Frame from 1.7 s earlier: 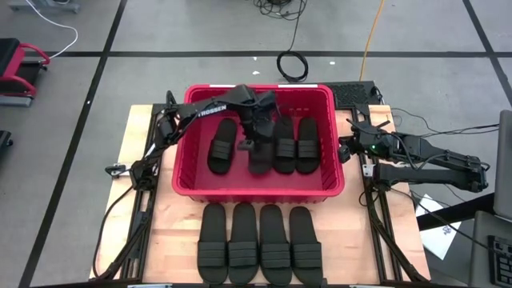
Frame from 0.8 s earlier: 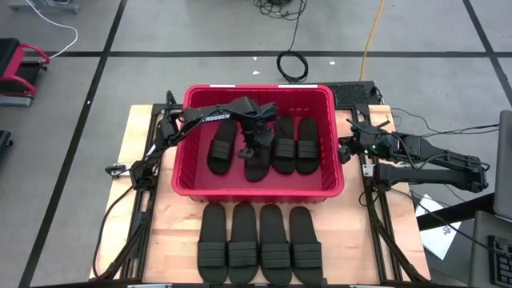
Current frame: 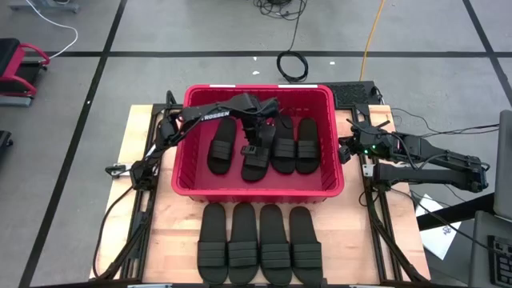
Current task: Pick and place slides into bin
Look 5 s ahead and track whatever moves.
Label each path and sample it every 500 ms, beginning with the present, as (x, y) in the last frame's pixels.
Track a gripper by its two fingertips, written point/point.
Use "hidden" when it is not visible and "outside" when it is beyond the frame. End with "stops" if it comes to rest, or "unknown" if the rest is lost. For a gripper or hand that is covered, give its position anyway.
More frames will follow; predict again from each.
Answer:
robot's left gripper: (260, 144)/(257, 155) (243, 131)/(242, 140) (229, 137)/(228, 145) (226, 140)/(224, 148) (220, 145)/(218, 152) (218, 154)/(218, 155) (225, 153)/(225, 153) (227, 159)/(227, 159) (230, 151)/(229, 157) (226, 135)/(223, 150) (208, 108)/(206, 116)

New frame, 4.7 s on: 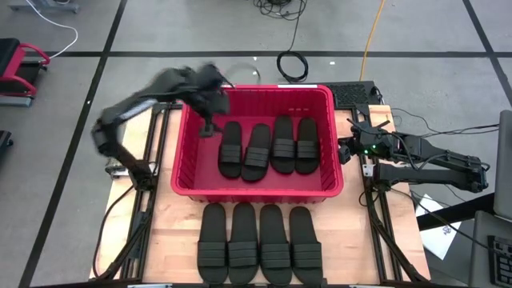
robot's left gripper: (226, 114)/(223, 131) (189, 125)/(189, 126) (187, 132)/(187, 132) (168, 133)/(168, 133) (185, 142)/(185, 142) (178, 137)/(178, 137) (176, 124)/(176, 124) (194, 147)/(194, 147) (184, 153)/(184, 153) (177, 142)/(177, 142) (178, 143)/(178, 143)
robot's right gripper: (336, 142)/(338, 141) (334, 139)/(336, 138) (341, 115)/(342, 114) (345, 111)/(347, 110) (343, 115)/(345, 114) (342, 118)/(343, 117) (354, 133)/(354, 133) (338, 145)/(338, 145) (322, 195)/(322, 195) (321, 235)/(321, 235) (336, 246)/(336, 245)

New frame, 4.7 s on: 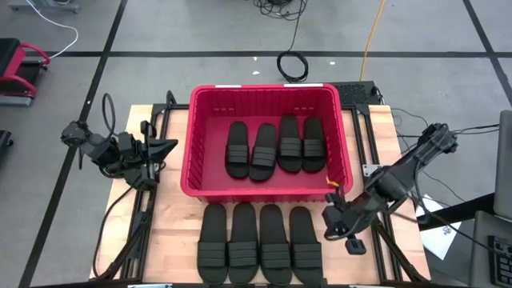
black slide sandal: (305, 246) (305, 246) (305, 246) (305, 246) (305, 241) (307, 226) (311, 196) (318, 137) (314, 131) (314, 146) (315, 149)
robot's left gripper: (177, 142)/(177, 142) (178, 143)/(178, 143) (179, 148)/(179, 148) (182, 152)/(182, 152) (182, 152)/(182, 152) (185, 158)/(185, 158) (188, 162)/(188, 162) (188, 153)/(188, 153) (189, 147)/(189, 147) (188, 146)/(188, 146) (186, 141)/(186, 141)
robot's right gripper: (327, 236)/(327, 236) (331, 253)/(329, 249) (312, 249)/(307, 236) (309, 257)/(306, 245) (311, 259)/(310, 255) (318, 272)/(317, 272) (318, 191)/(318, 191) (327, 126)/(327, 126) (317, 140)/(317, 140) (318, 157)/(318, 157) (319, 156)/(319, 156)

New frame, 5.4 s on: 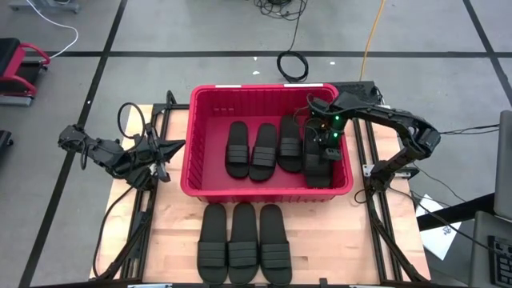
robot's right gripper: (322, 163)/(322, 163) (322, 164)/(321, 162) (320, 155)/(319, 148) (312, 128)/(310, 120) (303, 162)/(300, 153) (285, 178)/(285, 178) (292, 191)/(292, 191) (314, 216)/(314, 216) (296, 232)/(296, 232) (285, 248)/(284, 245) (282, 254)/(280, 241)

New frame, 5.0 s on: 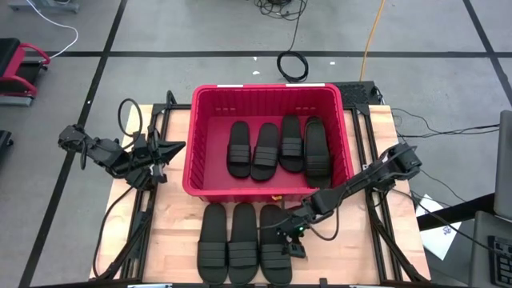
black slide sandal: (275, 245) (275, 244) (277, 241) (281, 229) (289, 184) (296, 140) (300, 114) (296, 120) (293, 135) (291, 146) (291, 152)
robot's left gripper: (186, 144)/(186, 144) (186, 145)/(186, 145) (187, 145)/(187, 145) (188, 149)/(188, 149) (184, 136)/(184, 136) stops
robot's right gripper: (282, 254)/(280, 241) (280, 259)/(279, 250) (278, 252)/(277, 252) (290, 218)/(289, 218) (325, 184)/(325, 184) (326, 164)/(326, 164) (307, 119)/(307, 119) (298, 133)/(298, 133) (293, 145)/(293, 145) (292, 155)/(292, 154) (295, 160)/(295, 160)

